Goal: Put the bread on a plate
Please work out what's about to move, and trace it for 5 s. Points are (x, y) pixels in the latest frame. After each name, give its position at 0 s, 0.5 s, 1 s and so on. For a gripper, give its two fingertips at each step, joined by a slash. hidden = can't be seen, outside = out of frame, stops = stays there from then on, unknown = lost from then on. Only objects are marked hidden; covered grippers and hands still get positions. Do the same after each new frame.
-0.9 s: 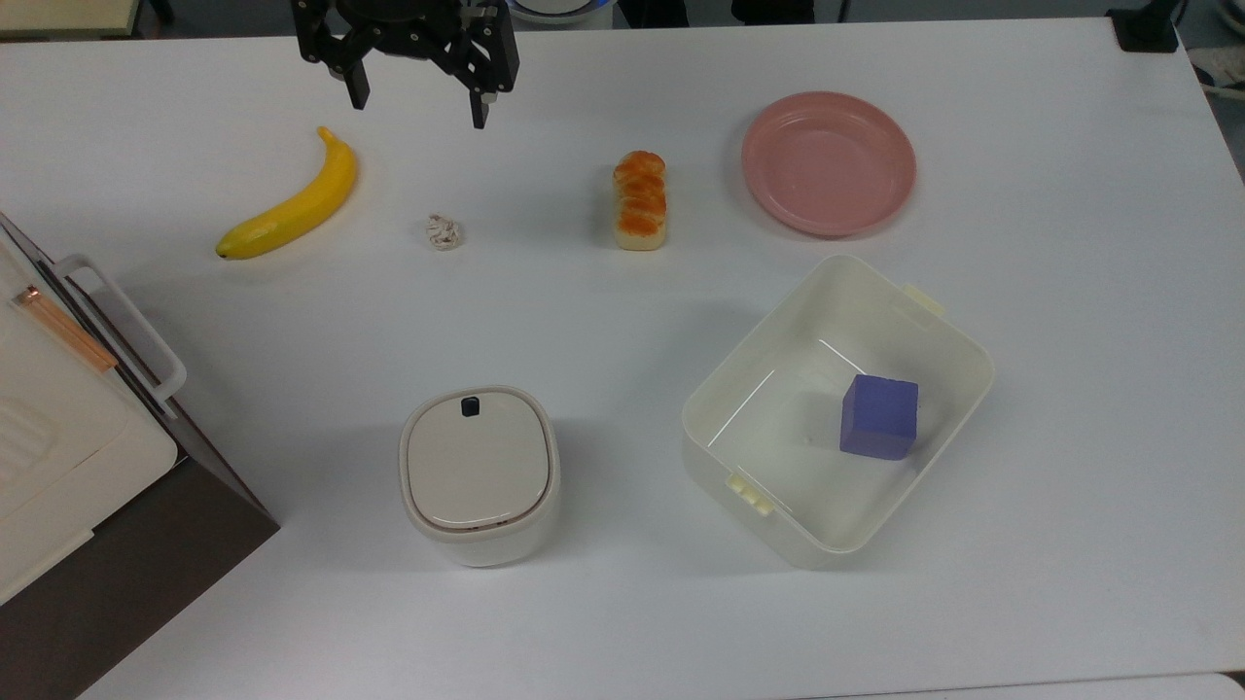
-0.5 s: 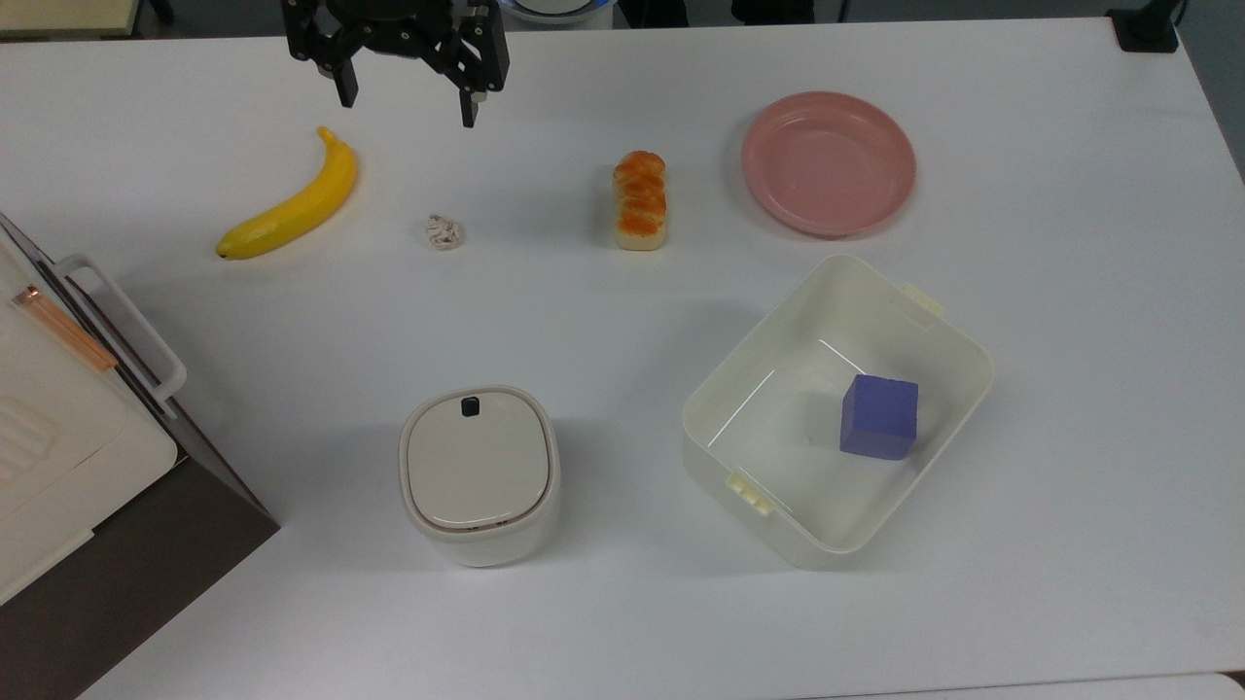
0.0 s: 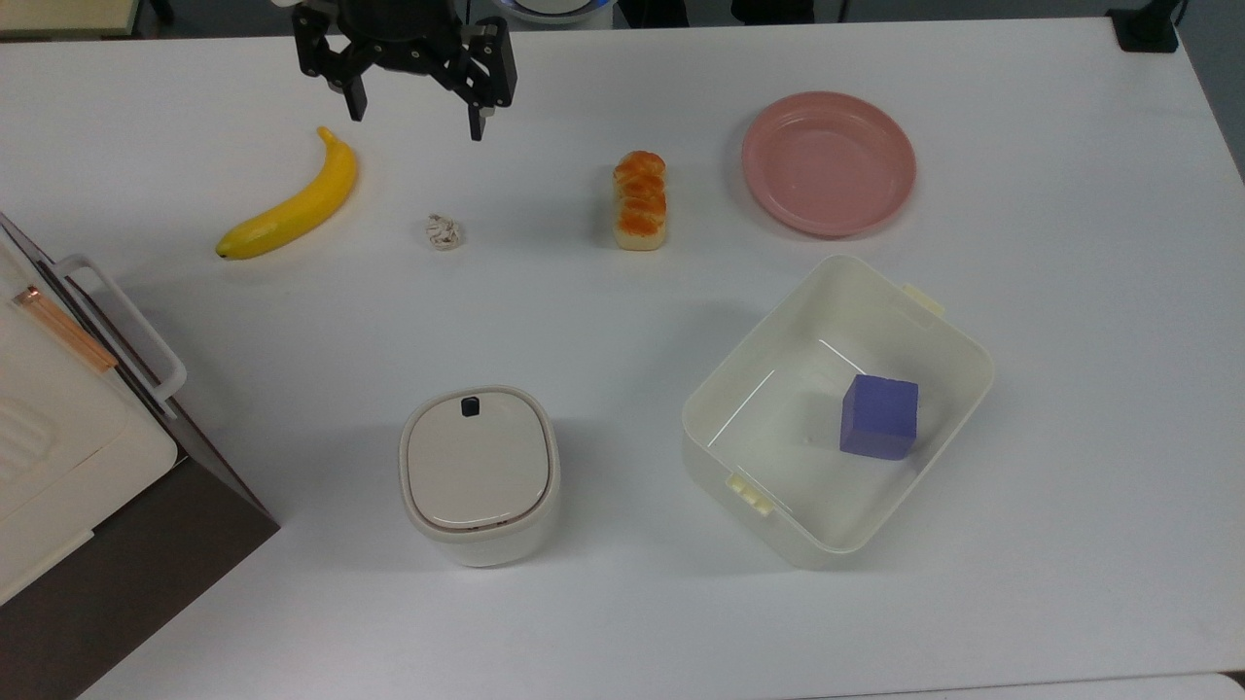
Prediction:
golden bread roll: (640, 200) (640, 200) (640, 200) (640, 200) (640, 200) (640, 200) (634, 202) (646, 205) (749, 139) (804, 115) (784, 157)
gripper: (363, 112)/(472, 130) (426, 116)/(529, 121) (543, 159)/(625, 161) (571, 186)/(646, 192) (591, 186)/(667, 191) (622, 189)/(693, 191) (609, 202)/(657, 204) (635, 206)/(647, 206) (742, 135)/(751, 134) (802, 105)/(818, 102) (780, 89)/(855, 81)

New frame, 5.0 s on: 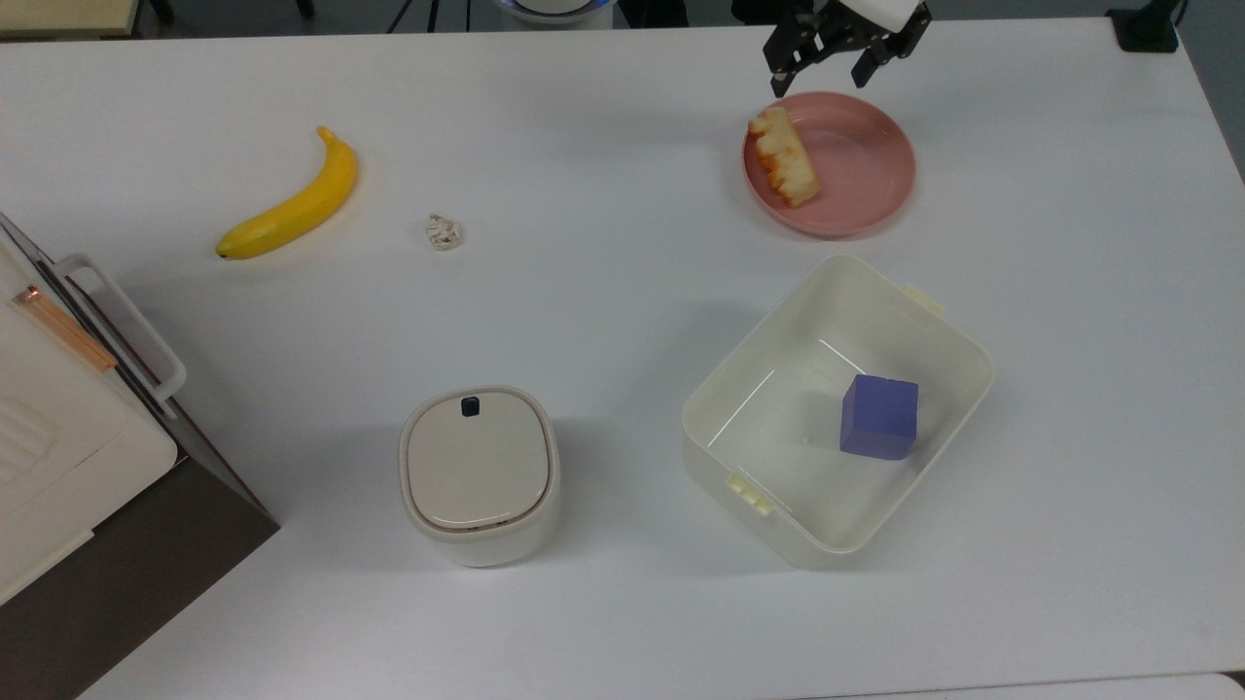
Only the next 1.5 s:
gripper: (781, 90)/(854, 82) (610, 95)/(704, 108) (402, 43)/(513, 70) (387, 68)/(497, 99)

